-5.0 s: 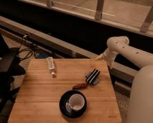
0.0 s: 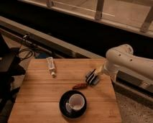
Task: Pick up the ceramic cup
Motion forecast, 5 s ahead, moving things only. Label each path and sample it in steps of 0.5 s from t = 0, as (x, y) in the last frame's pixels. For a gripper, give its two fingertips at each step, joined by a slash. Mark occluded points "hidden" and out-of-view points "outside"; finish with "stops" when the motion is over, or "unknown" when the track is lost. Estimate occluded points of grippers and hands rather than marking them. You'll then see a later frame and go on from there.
robot's right gripper: (96, 75)/(113, 81) (95, 76)/(113, 81) (94, 76)/(112, 81) (93, 77)/(111, 81) (92, 77)/(110, 81) (91, 78)/(110, 81) (88, 88)/(107, 90) (86, 104)/(106, 106) (82, 103)/(101, 103) (79, 103)/(98, 103) (76, 102)/(96, 101)

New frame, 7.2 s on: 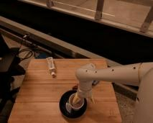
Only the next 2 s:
white ceramic cup: (76, 102) (77, 101) (76, 100) (75, 95) (74, 92)
robot's right gripper: (75, 105)/(93, 105) (80, 104)/(88, 104) (81, 101)/(85, 100) (79, 95)/(83, 95) (79, 93)/(83, 93)

